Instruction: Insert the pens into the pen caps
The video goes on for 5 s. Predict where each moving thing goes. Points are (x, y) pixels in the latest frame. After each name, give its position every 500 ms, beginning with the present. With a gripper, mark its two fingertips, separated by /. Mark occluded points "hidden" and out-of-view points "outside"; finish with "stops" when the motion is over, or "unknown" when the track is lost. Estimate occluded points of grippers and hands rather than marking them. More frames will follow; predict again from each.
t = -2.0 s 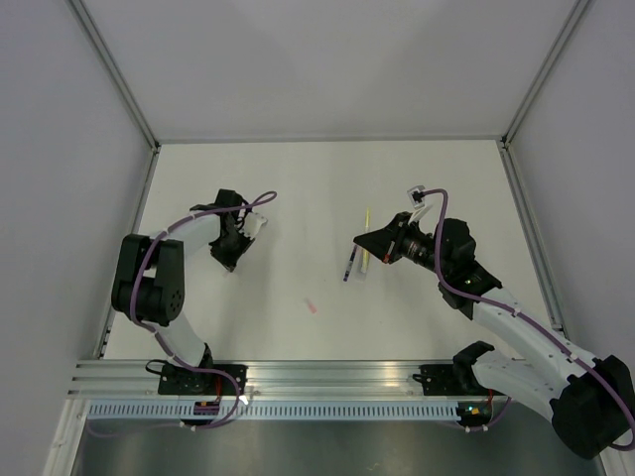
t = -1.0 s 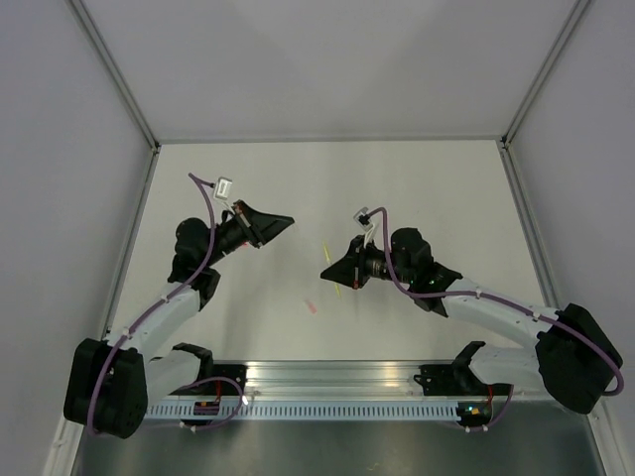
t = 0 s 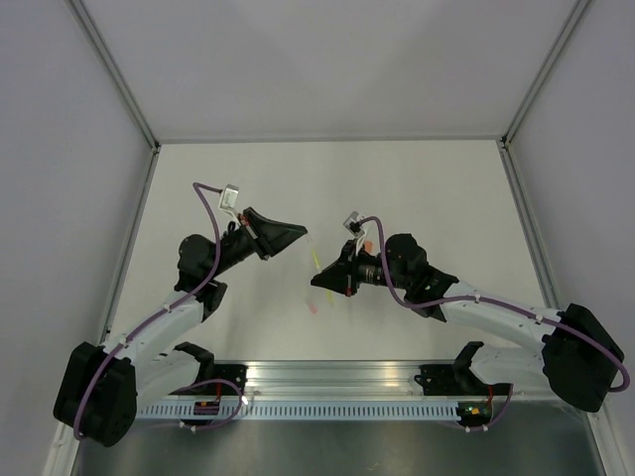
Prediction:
clear pen cap: (309, 235) (311, 237) (312, 238) (311, 236) (311, 237) (315, 244) (319, 256) (315, 243) (315, 239) stops
robot's left gripper: (305, 227)/(305, 227) (308, 230)/(308, 230) (308, 230)/(308, 230) (308, 229)/(308, 229) (307, 228)/(307, 228) (313, 237)/(313, 237) (317, 252)/(317, 252) (312, 231)/(312, 231) stops

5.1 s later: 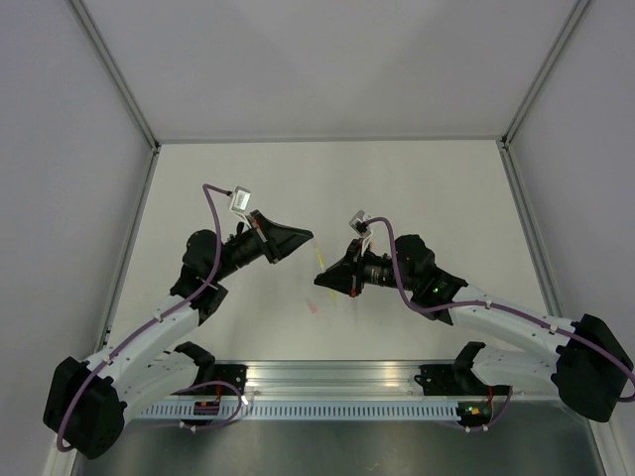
clear pen cap: (315, 238) (310, 237) (309, 236) (311, 238) (313, 242) (314, 249) (314, 253) (314, 254) (314, 255) (311, 253) (309, 251)
robot's left gripper: (311, 231)/(311, 231) (306, 229)/(306, 229) (306, 228)/(306, 228) (308, 227)/(308, 227) (310, 234)/(310, 234) (311, 242)/(311, 242) (309, 244)/(313, 249) stops

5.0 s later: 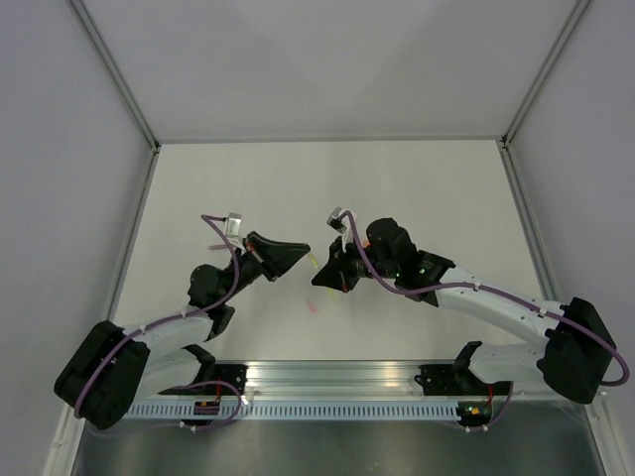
yellow pen: (321, 276) (320, 268) (364, 240) (384, 264) (385, 266) stops
clear pen cap: (309, 251) (313, 243) (363, 215) hidden hidden hidden hidden hidden hidden hidden hidden
pink pen with red tip: (228, 246) (228, 246) hidden hidden hidden hidden (228, 246) (228, 246) (227, 245) (228, 248) (247, 248)
robot's left gripper: (310, 247)/(310, 247) (315, 241)/(317, 243) (295, 225)/(314, 230) (277, 249)/(302, 250) (279, 249)/(304, 253) (276, 239)/(303, 243) (225, 207)/(249, 221) (224, 235)/(240, 253) (234, 232)/(244, 244) (239, 242)/(241, 244) (253, 250)/(253, 250)
robot's right gripper: (315, 277)/(315, 277) (315, 271)/(315, 271) (359, 241)/(359, 241) (382, 262)/(384, 262) (383, 261)/(389, 262) (377, 242)/(384, 243) (366, 253)/(374, 251) stops

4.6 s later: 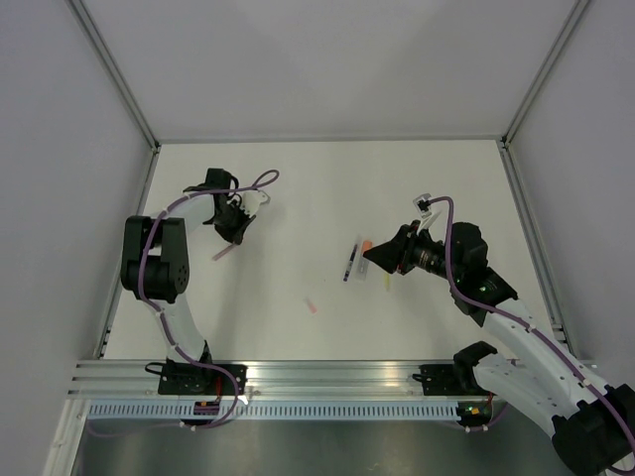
pink pen with red tip: (228, 249) (254, 248) (281, 237) (284, 248) (280, 250) (279, 251) (281, 248) (324, 240) (352, 241) (357, 241) (361, 240)
robot's left gripper: (240, 243)/(240, 243) (263, 235)/(263, 235) (287, 225)/(287, 225) (284, 230)/(284, 230) (283, 231)/(283, 231) (280, 232)/(280, 232) (277, 231)/(277, 231) (270, 221)/(282, 225) (282, 272)/(300, 257) (293, 297)/(311, 282) (294, 306)/(308, 294)
robot's right gripper: (365, 253)/(371, 250) (358, 251)/(368, 245) (306, 264)/(316, 252) (282, 265)/(290, 254) (276, 278)/(283, 263) (274, 275)/(280, 260) (268, 263)/(268, 263) (332, 231)/(332, 231) (346, 253)/(346, 253) (352, 251)/(352, 251) (355, 250)/(355, 250)

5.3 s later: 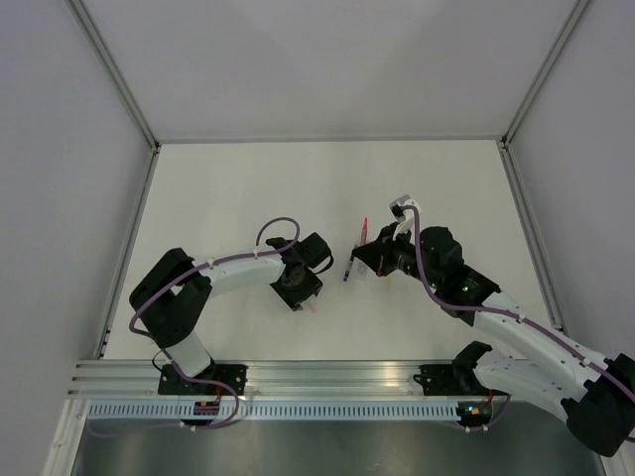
pink pen with red tip: (363, 239) (364, 239) (363, 243) (337, 267) (327, 282) (326, 278) stops
translucent pink pen cap: (311, 305) (311, 305) (308, 303) (316, 238) (324, 229) (325, 239) (322, 240) (323, 245) (325, 251) (326, 254) (325, 256)
robot's left gripper: (301, 307)/(314, 295) (304, 310)/(313, 302) (308, 305)/(308, 305) (315, 234)/(315, 234) (328, 228)/(328, 228) (329, 238)/(329, 238) (325, 240)/(325, 240) (325, 245)/(325, 245) (329, 256)/(329, 256) (324, 256)/(337, 264) (333, 254)/(333, 254)
robot's right gripper: (356, 249)/(356, 249) (358, 248)/(358, 248) (357, 252)/(357, 252) (329, 285)/(329, 285) (321, 299)/(321, 299) (321, 292)/(321, 292) stops

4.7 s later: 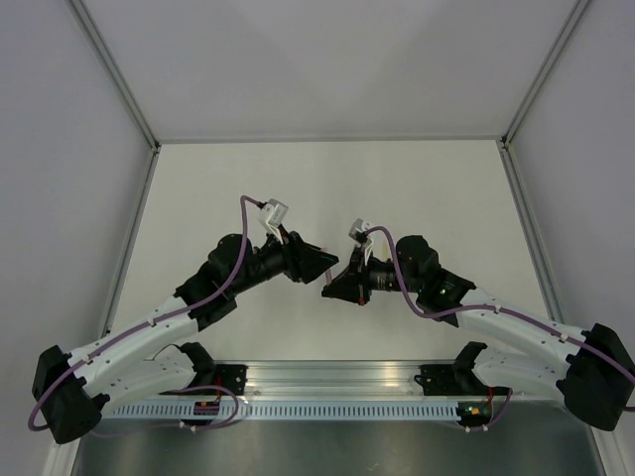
pink pen with red tip: (328, 273) (328, 276) (323, 270) (319, 258) (317, 253) (326, 265) (324, 265) (321, 265) (318, 265) stops
translucent pink pen cap: (325, 255) (324, 258) (318, 251) (311, 240) (307, 236) (318, 245) stops
robot's left gripper: (325, 249)/(337, 256) (335, 261)/(335, 261) (328, 249)/(328, 249) (321, 240)/(321, 240) (316, 235)/(316, 235) (324, 240)/(324, 240) (326, 231)/(326, 231) (318, 243)/(321, 243) (307, 246)/(315, 246) (303, 224)/(329, 229) (286, 244)/(309, 255)
robot's right gripper: (323, 290)/(323, 290) (326, 295)/(326, 295) (319, 283)/(319, 283) (320, 272)/(320, 272) (319, 267)/(319, 267) (326, 249)/(329, 243) (351, 255)/(362, 247) (360, 247)/(374, 243) (360, 248)/(374, 244) (352, 252)/(379, 245) (366, 239)/(396, 239)

